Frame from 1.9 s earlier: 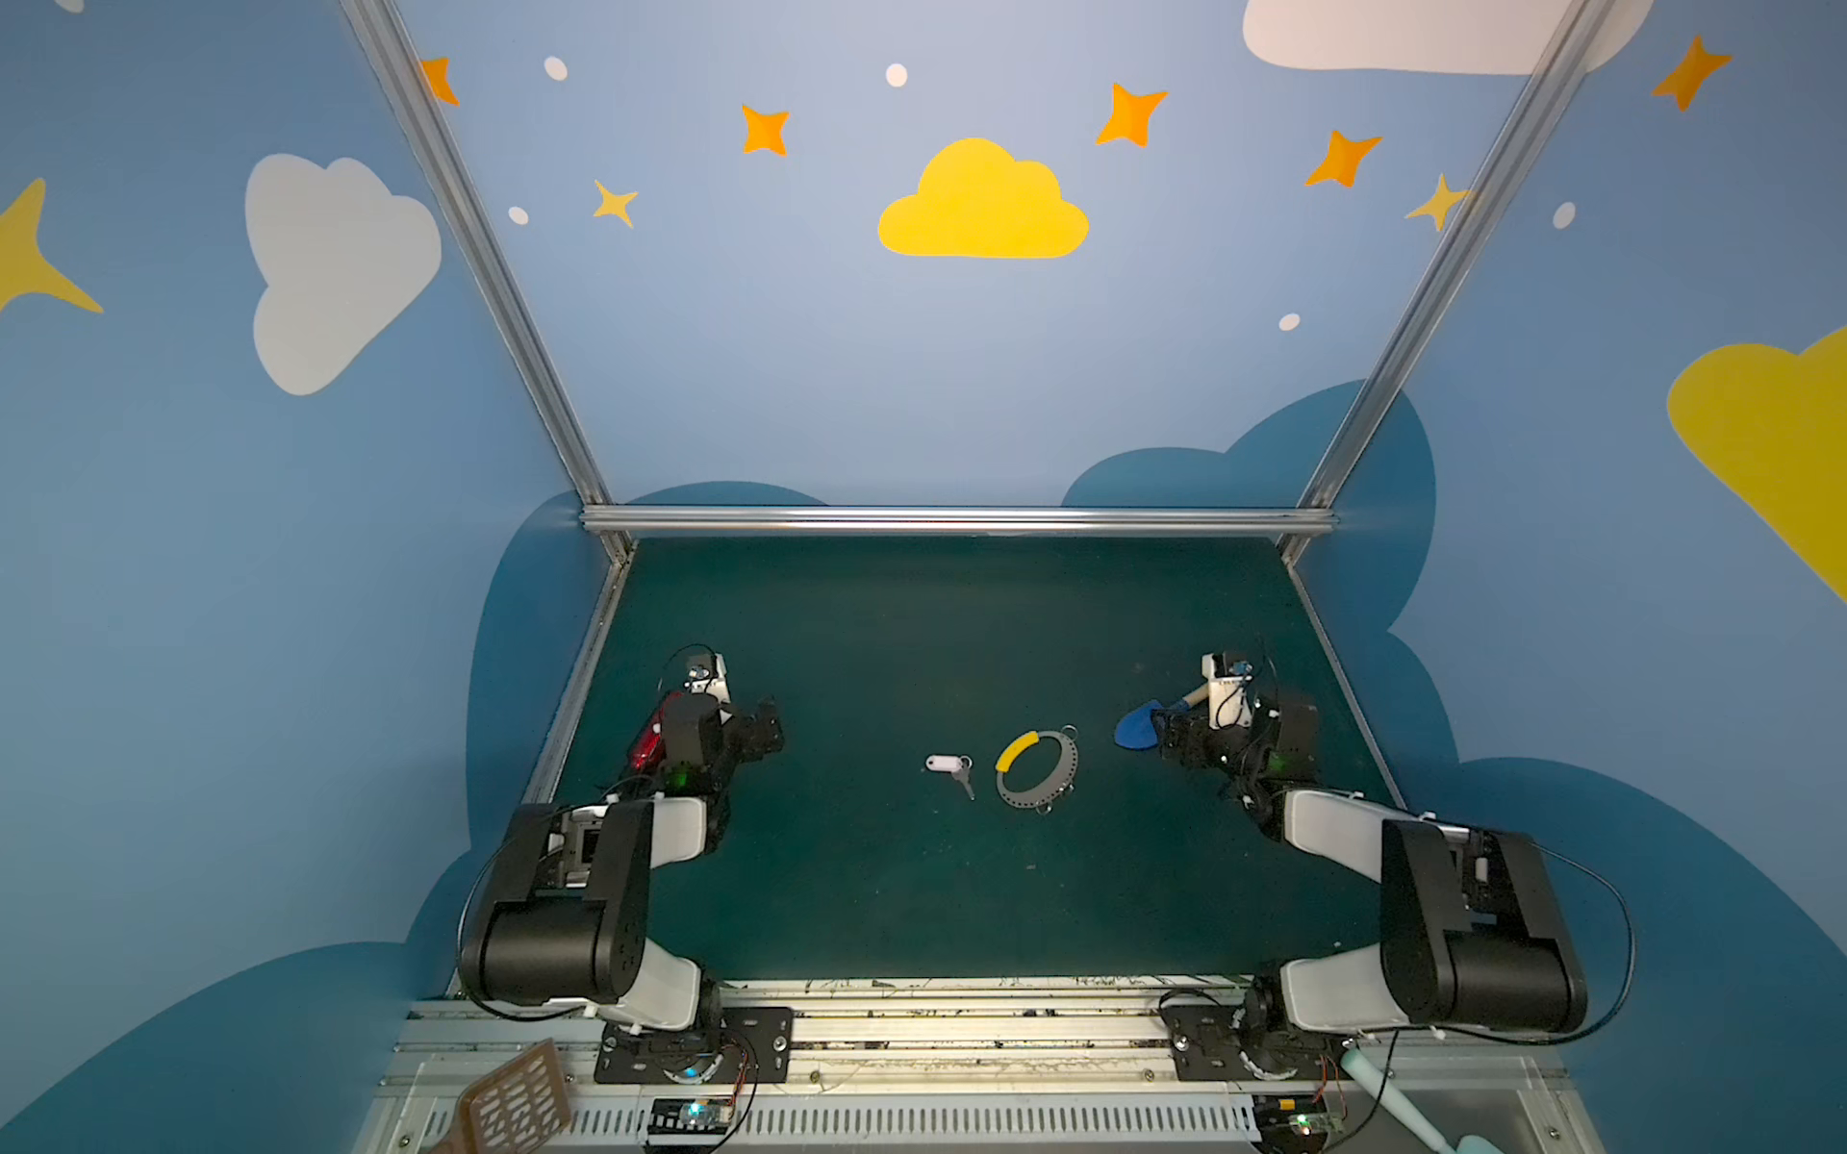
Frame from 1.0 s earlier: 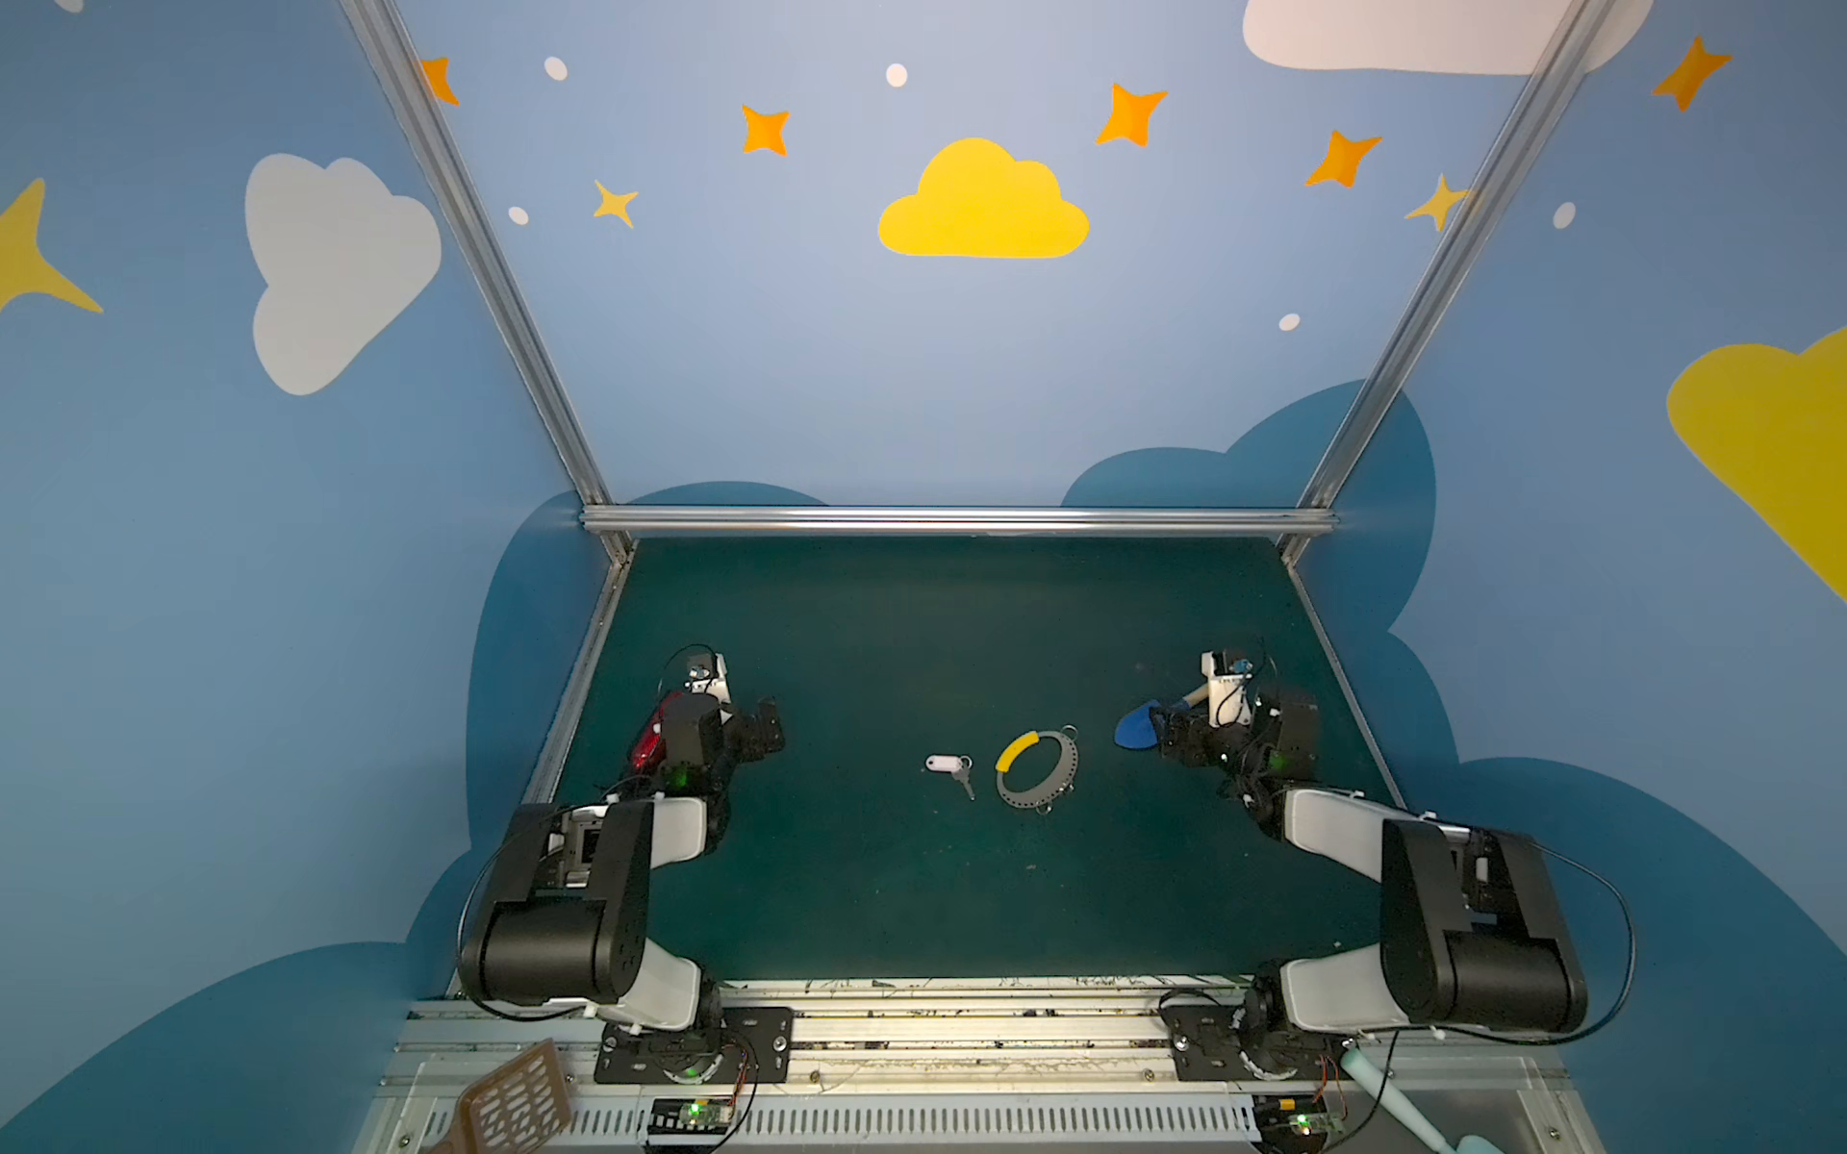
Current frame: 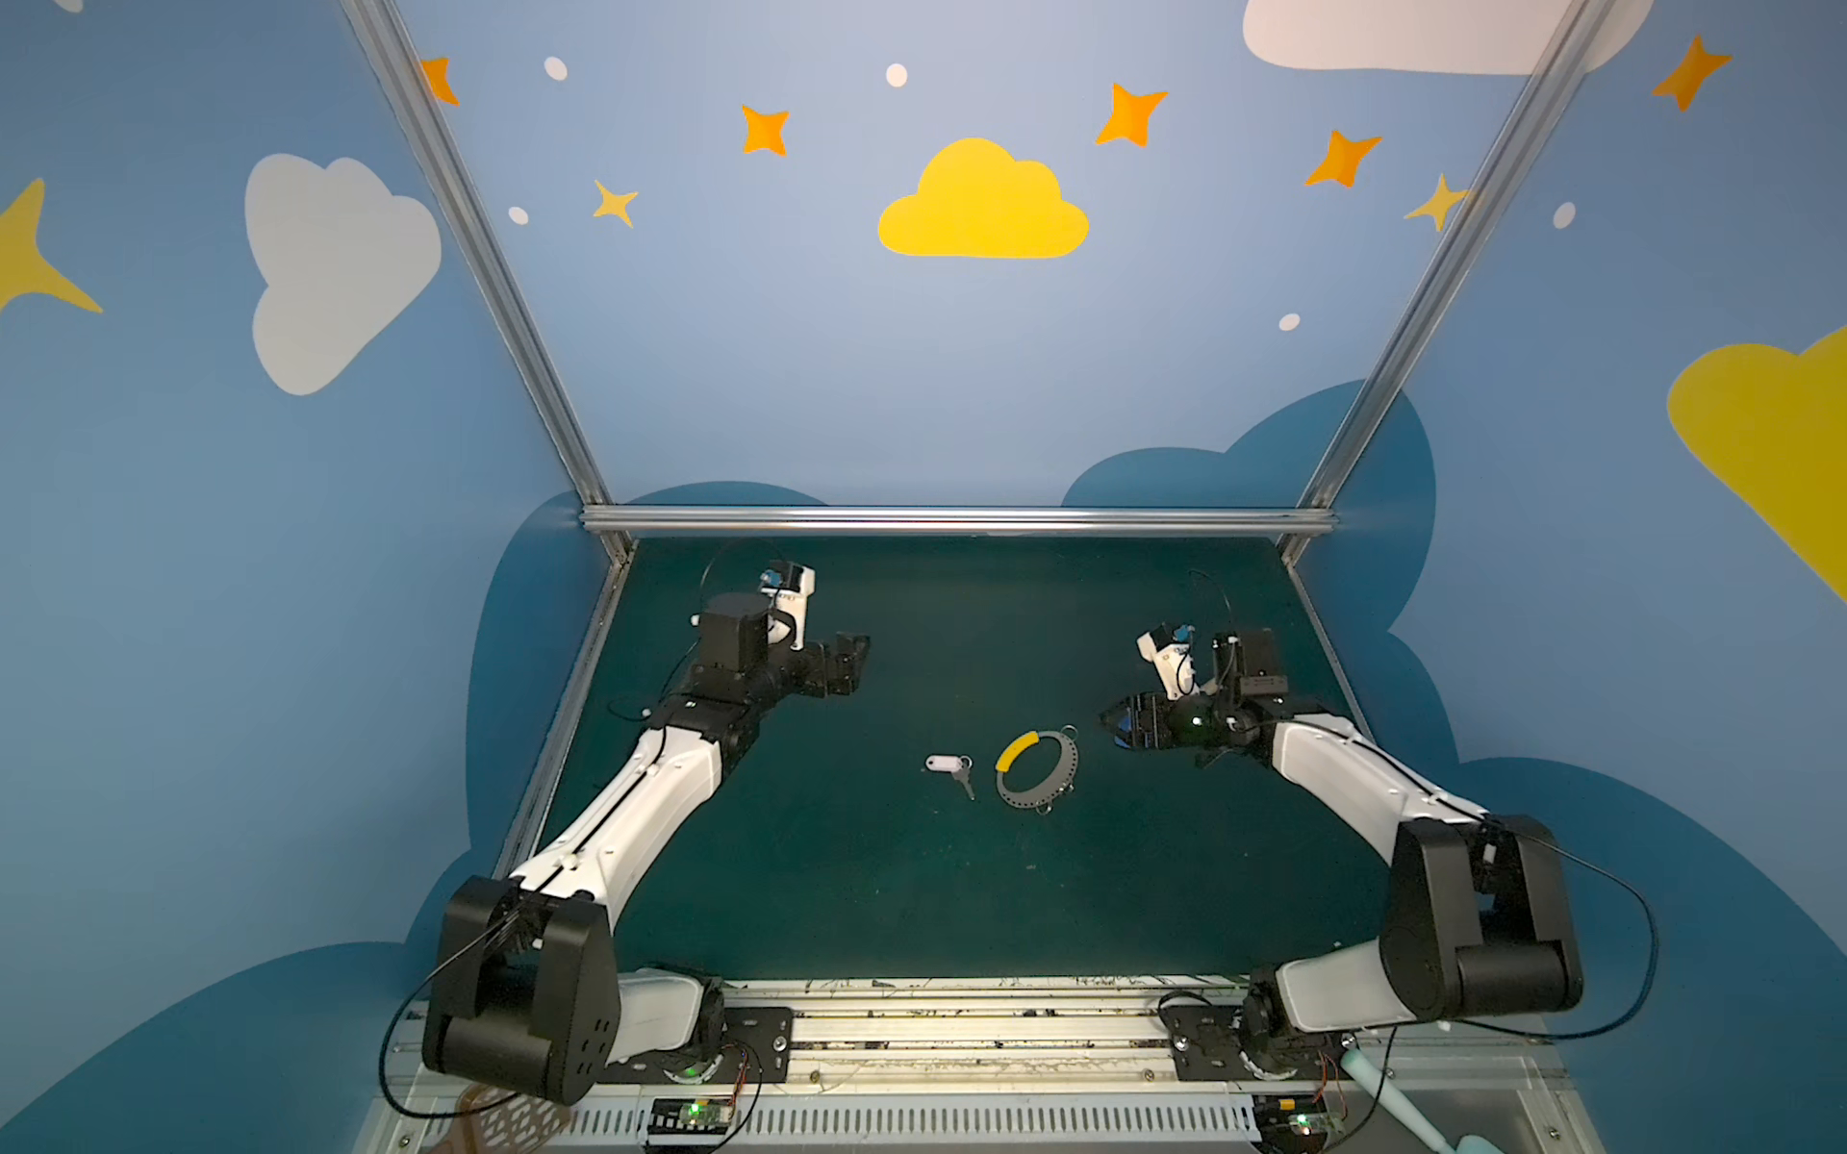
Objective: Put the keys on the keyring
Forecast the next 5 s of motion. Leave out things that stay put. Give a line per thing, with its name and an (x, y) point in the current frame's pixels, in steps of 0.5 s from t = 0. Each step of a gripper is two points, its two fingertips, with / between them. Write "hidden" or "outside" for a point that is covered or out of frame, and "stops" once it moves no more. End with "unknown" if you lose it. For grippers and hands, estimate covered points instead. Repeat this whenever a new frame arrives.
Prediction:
left gripper: (860, 681)/(869, 643) (880, 694)/(892, 660) (900, 708)/(915, 676) (921, 721)/(938, 692) (923, 723)/(941, 695) (926, 724)/(944, 698) (942, 739)/(955, 716) (957, 753)/(966, 734) (976, 758)/(981, 741) (998, 749)/(1001, 733) (1020, 740)/(1021, 726)
right gripper: (1111, 739)/(1102, 713) (1101, 740)/(1091, 717) (1090, 740)/(1079, 722) (1079, 741)/(1068, 727) (1077, 741)/(1066, 728) (1074, 741)/(1065, 730) (1060, 735)/(1055, 724) (1047, 728)/(1045, 719) stops

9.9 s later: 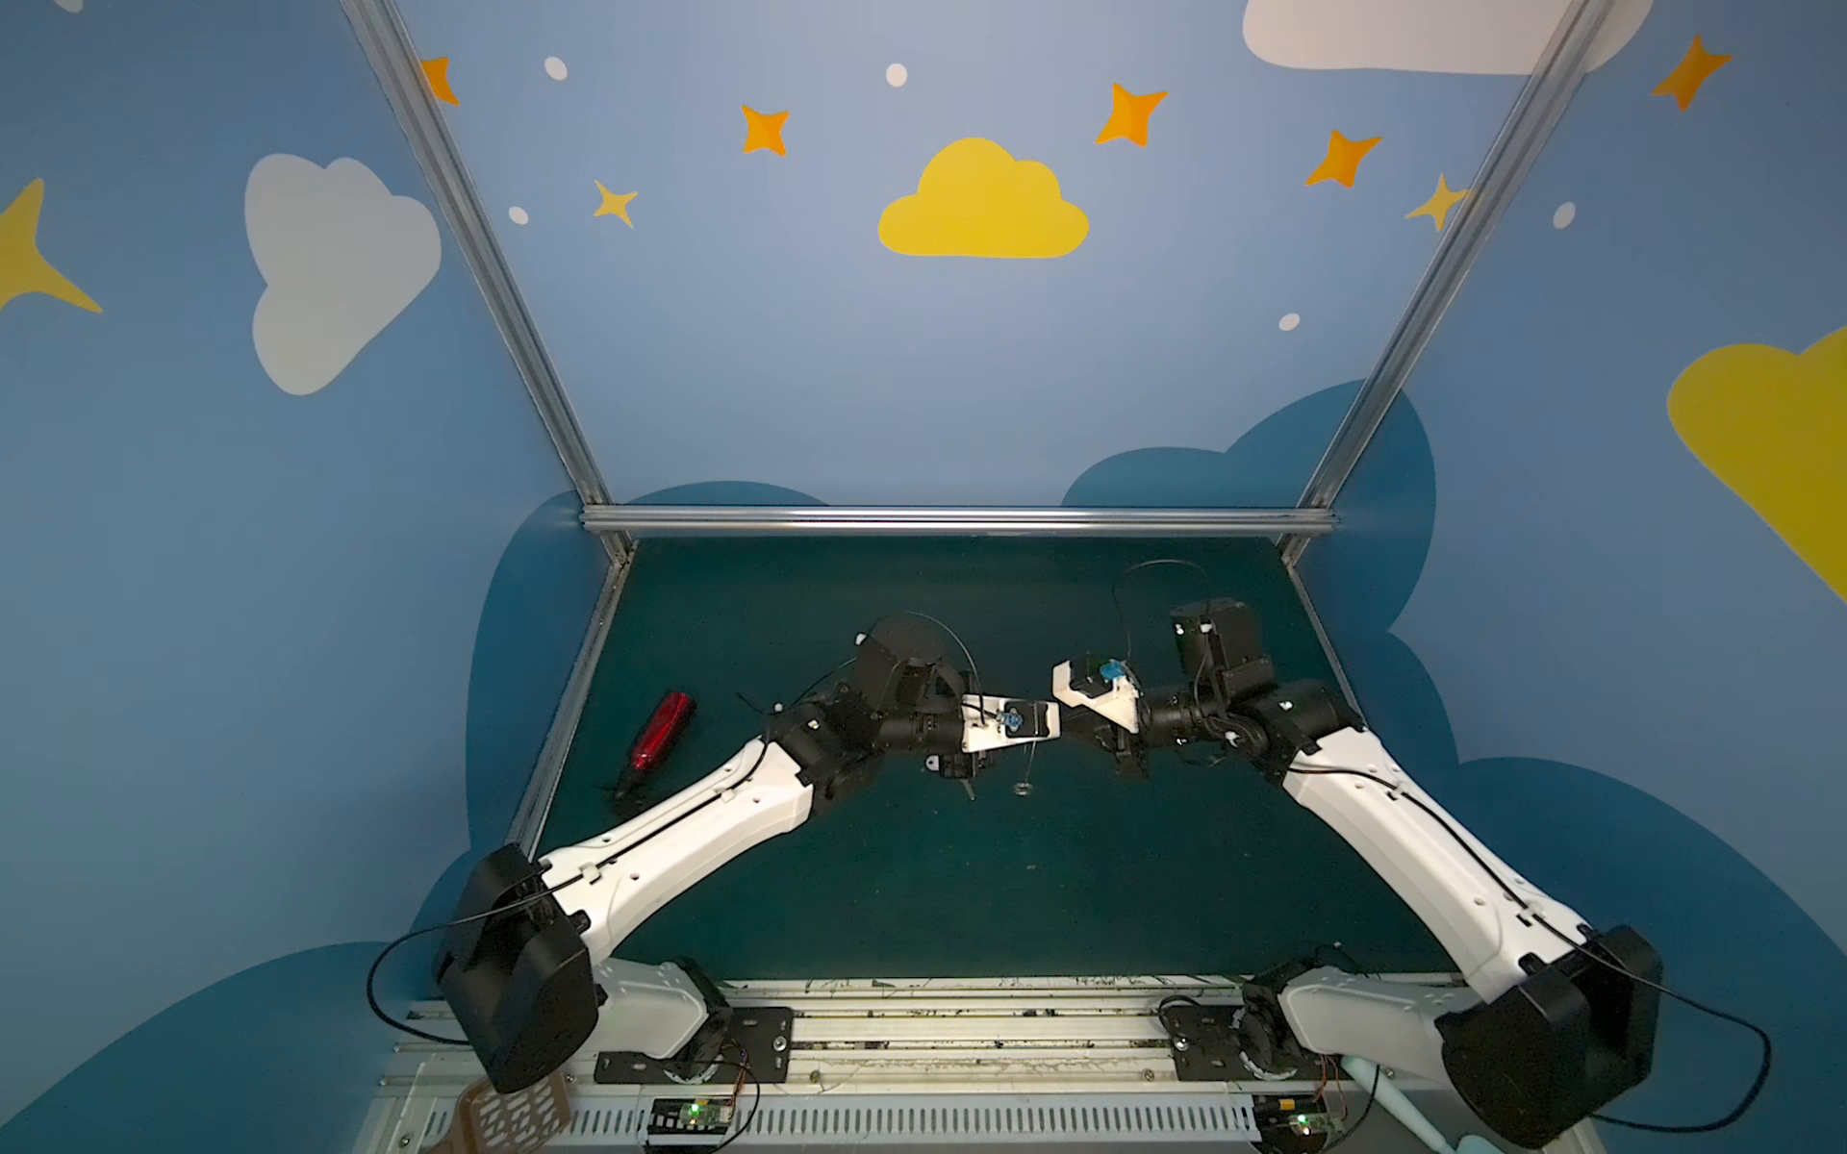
left gripper: (1042, 724)/(1042, 715) (1044, 722)/(1044, 713) (1040, 717)/(1040, 708) (1039, 714)/(1039, 705) (1036, 716)/(1036, 704) (1026, 724)/(1026, 704) (1013, 728)/(1013, 707) (1000, 730)/(1000, 711) (991, 731)/(989, 714) (981, 733)/(978, 717) (957, 757)/(967, 742)

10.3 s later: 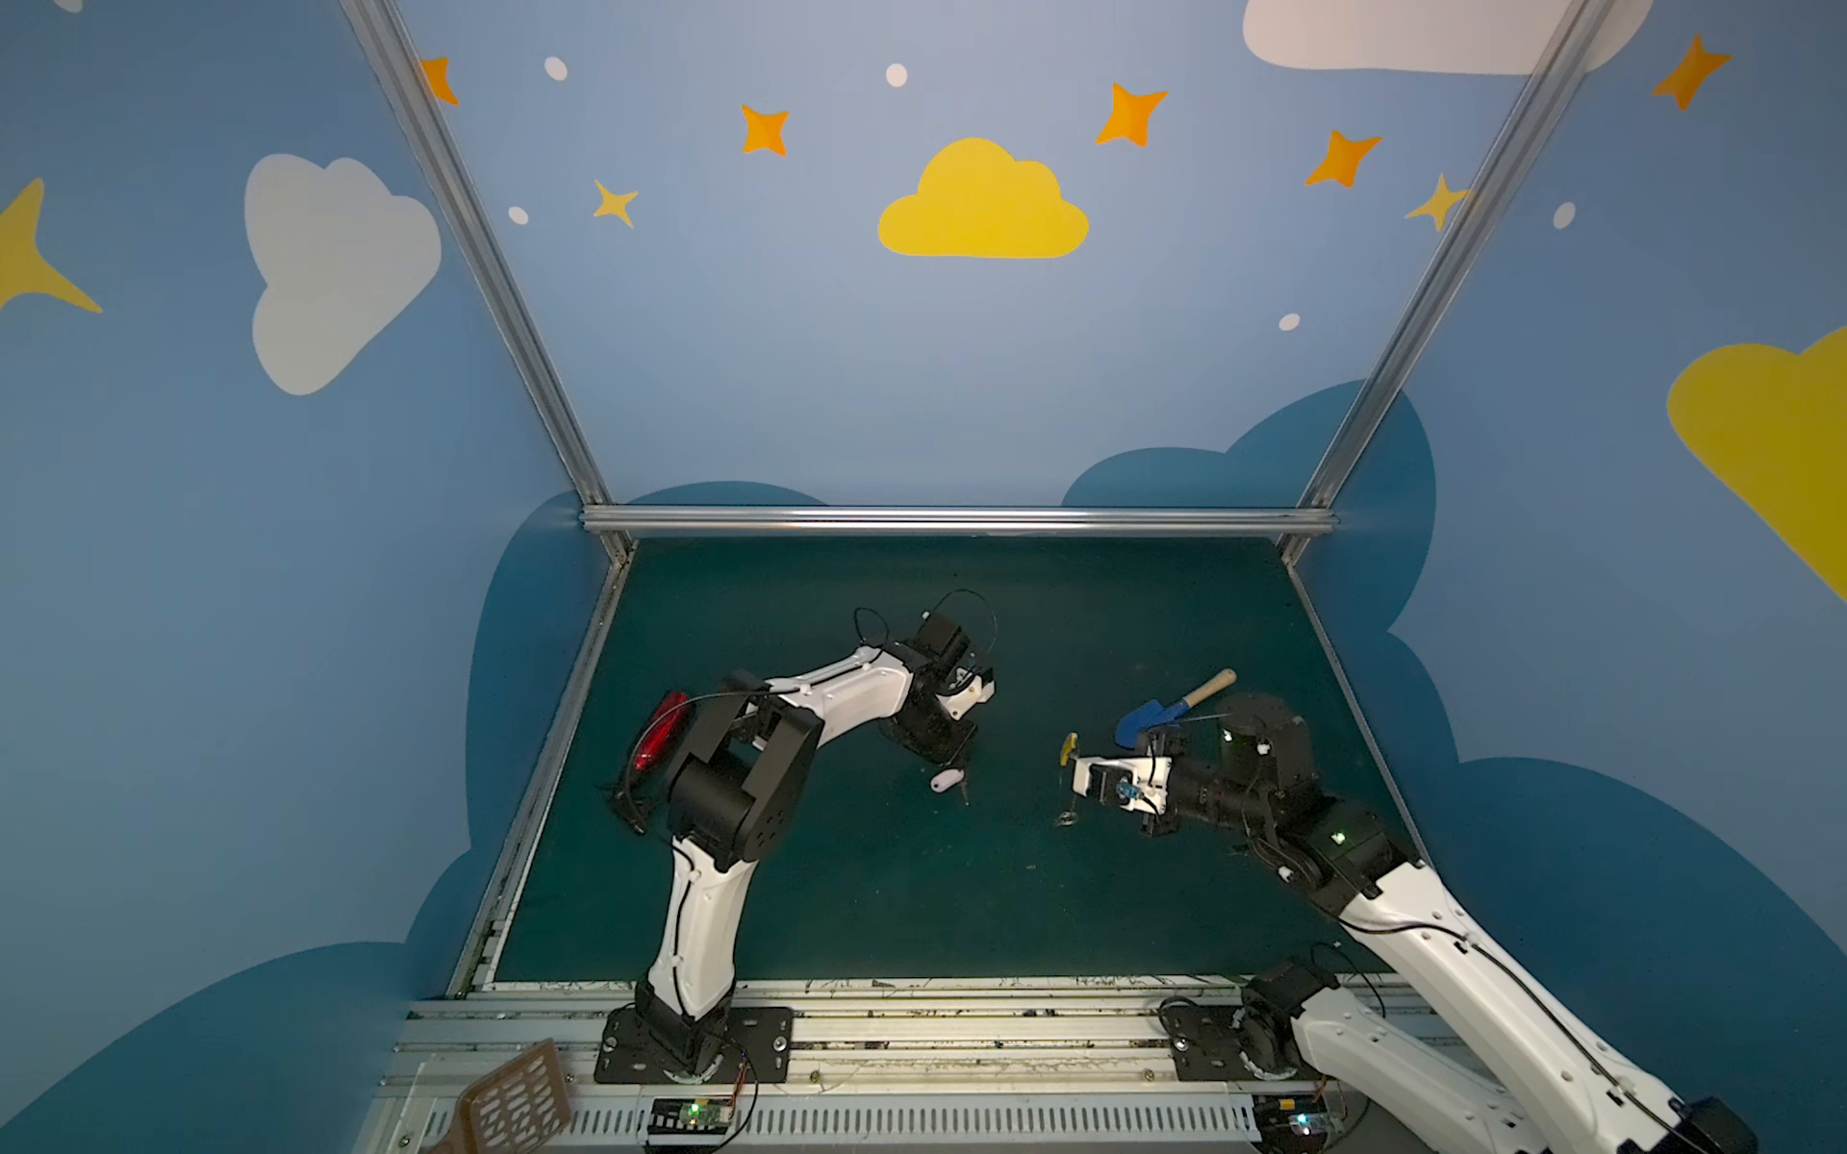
grey keyring with yellow handle: (1068, 776) (1071, 776) (1071, 773) (1071, 777) (1068, 779) (1049, 779) (1026, 781) stops
key with white tag: (952, 782) (952, 782) (952, 782) (955, 781) (964, 775) (975, 752) (986, 730) (995, 741) (1003, 759) stops
left gripper: (961, 770)/(970, 767) (961, 770)/(970, 767) (961, 770)/(970, 767) (962, 766)/(971, 763) (965, 760)/(973, 756) (972, 740)/(977, 734) (983, 724)/(985, 717) (992, 739)/(992, 730) (999, 759)/(999, 750) stops
right gripper: (1071, 767)/(1071, 759) (1074, 765)/(1074, 756) (1074, 762)/(1074, 753) (1074, 762)/(1074, 753) (1071, 762)/(1071, 753) (1054, 763)/(1054, 754) (1034, 766)/(1034, 757) stops

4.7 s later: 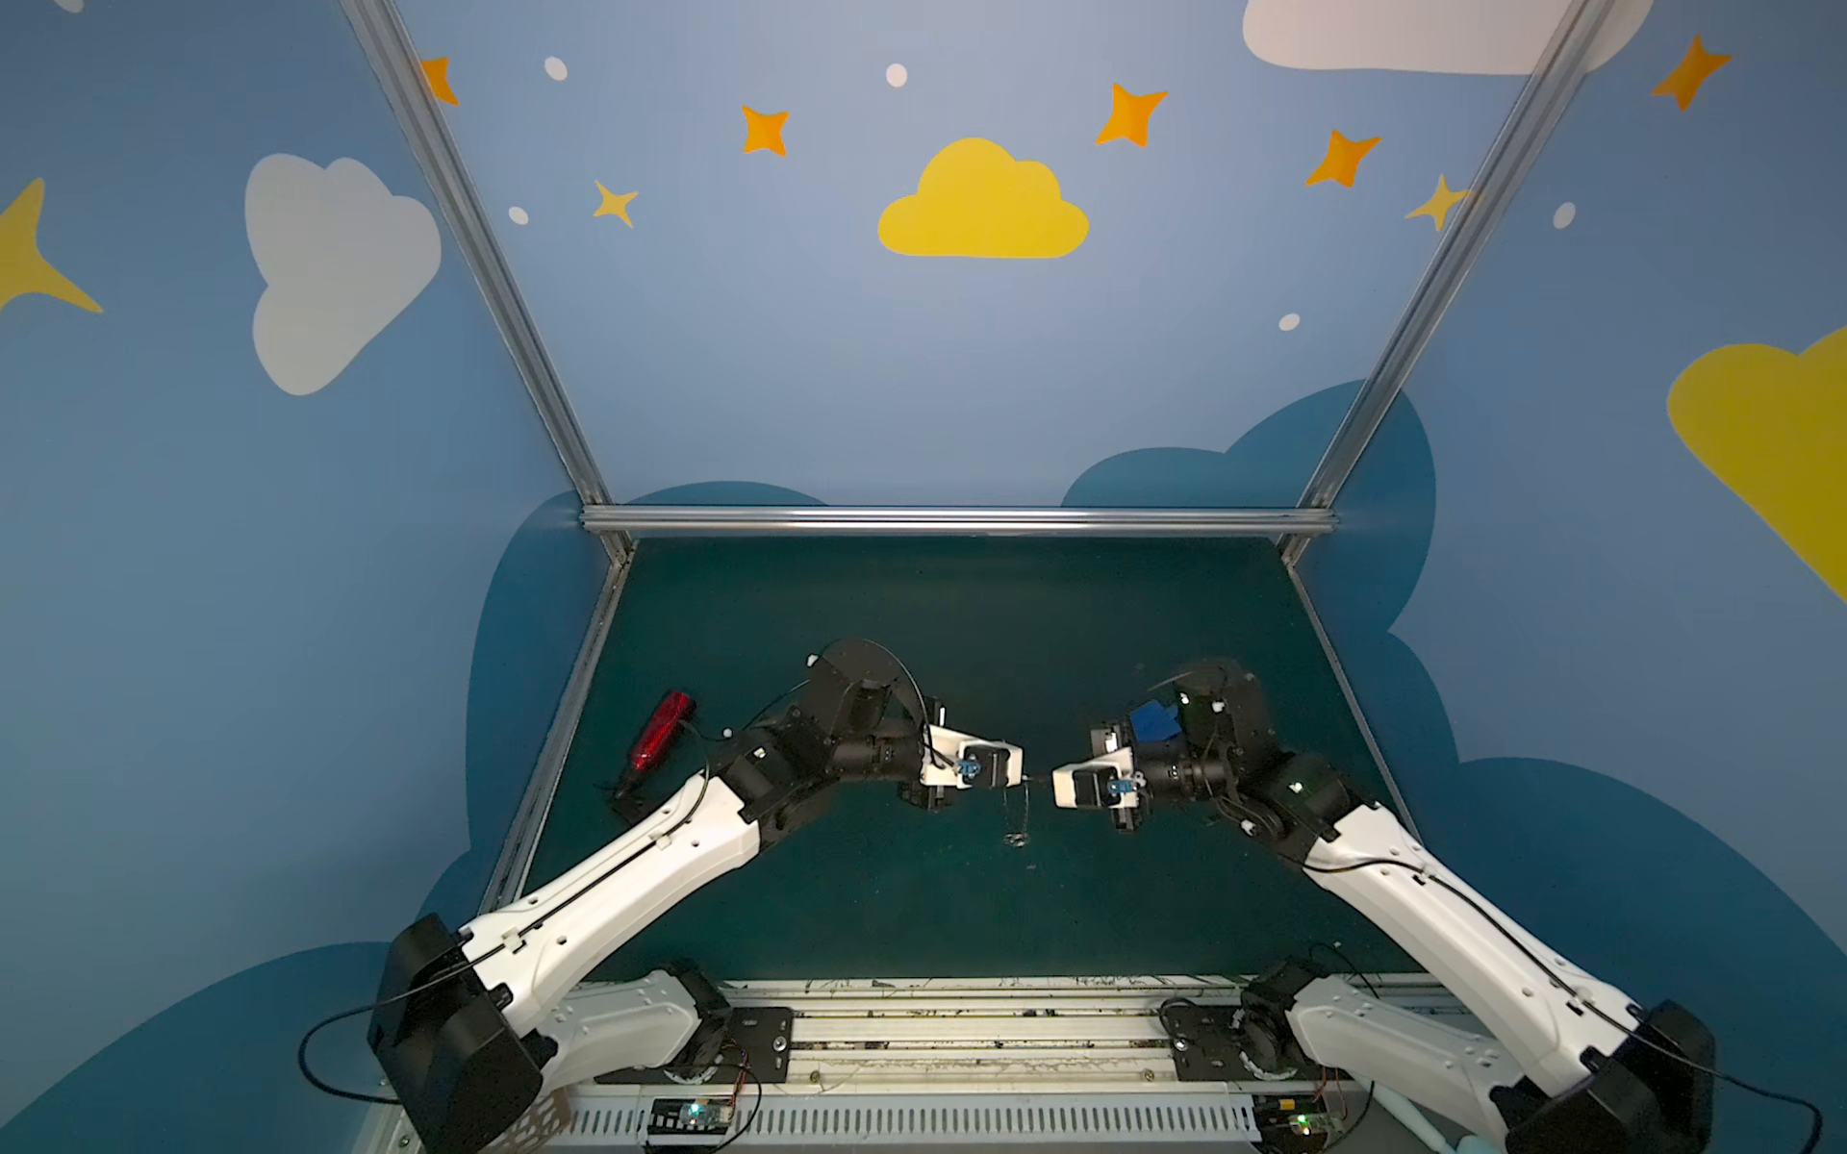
left gripper: (1001, 767)/(1001, 759) (1001, 770)/(1001, 762) (1001, 776)/(1001, 768) (1001, 781)/(1001, 773) (1001, 785)/(1001, 777) (1001, 788)/(1001, 779) (1001, 788)/(1001, 779) (1001, 789)/(1001, 780) (1001, 790)/(1001, 781) (999, 796)/(1000, 784) (995, 804)/(998, 788)

